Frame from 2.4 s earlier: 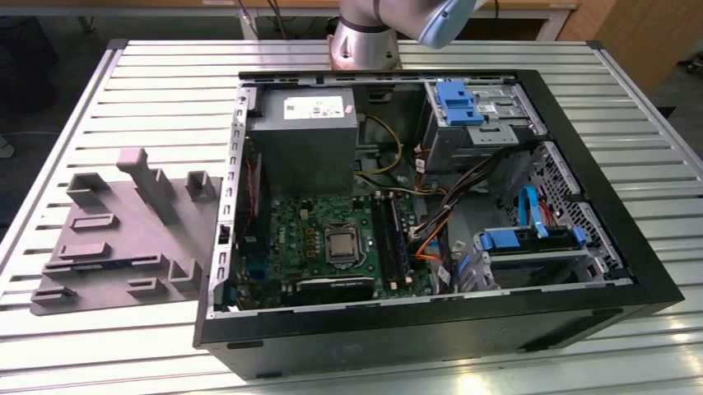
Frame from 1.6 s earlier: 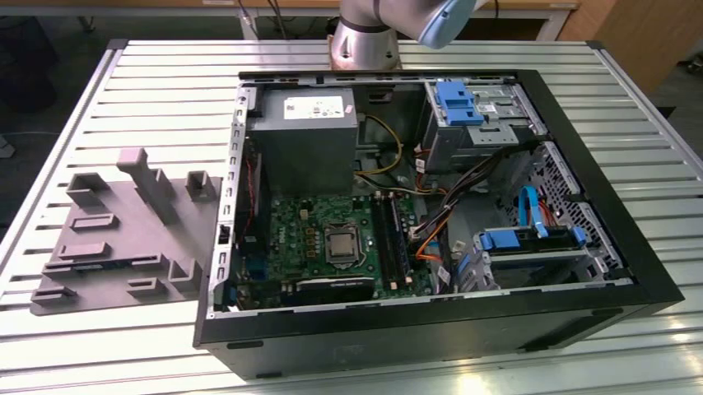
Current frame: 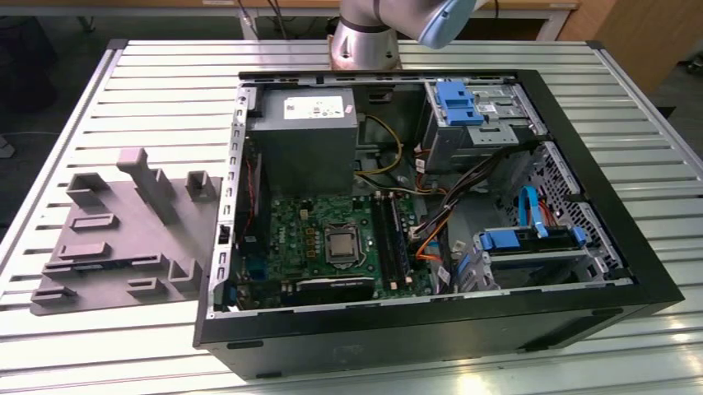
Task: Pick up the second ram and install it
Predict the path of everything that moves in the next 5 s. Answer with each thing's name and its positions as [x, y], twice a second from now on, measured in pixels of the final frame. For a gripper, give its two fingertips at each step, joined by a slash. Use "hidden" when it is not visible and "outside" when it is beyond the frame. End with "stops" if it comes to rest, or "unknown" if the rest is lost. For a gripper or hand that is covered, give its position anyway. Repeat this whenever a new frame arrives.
gripper: outside outside outside outside outside [6, 134]/[6, 134] [13, 143]/[12, 143] [20, 152]/[19, 152] [26, 161]/[26, 161] [33, 169]/[32, 169] [37, 176]/[36, 176]

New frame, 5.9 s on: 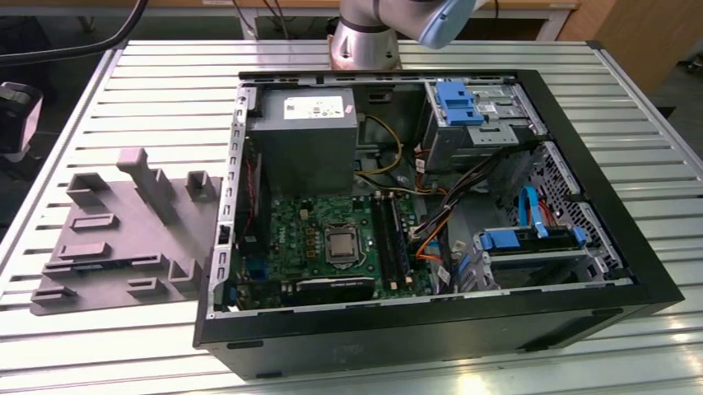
gripper: [36, 178]/[36, 178] [40, 176]/[39, 176] [39, 180]/[38, 180] [43, 186]/[42, 186] [47, 191]/[47, 191] [51, 196]/[50, 196] stops

